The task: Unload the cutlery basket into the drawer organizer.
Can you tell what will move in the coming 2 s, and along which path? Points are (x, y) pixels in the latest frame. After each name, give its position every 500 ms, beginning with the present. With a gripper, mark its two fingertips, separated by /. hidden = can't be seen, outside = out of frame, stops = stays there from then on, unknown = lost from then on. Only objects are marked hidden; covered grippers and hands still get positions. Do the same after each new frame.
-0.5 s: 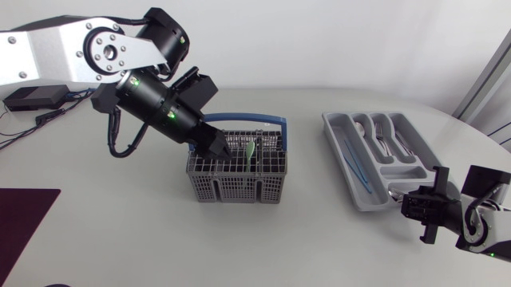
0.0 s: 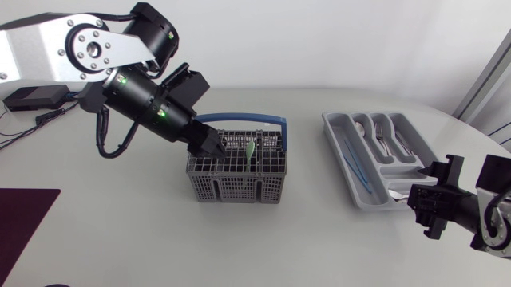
robot's left gripper: (209, 152)/(229, 166) (193, 157)/(214, 172) (191, 161)/(213, 180) (190, 153)/(212, 174) (188, 154)/(210, 177)
robot's right gripper: (410, 200)/(417, 173) (348, 186)/(365, 156) (297, 177)/(318, 156) (260, 154)/(283, 145) (243, 148)/(259, 143)

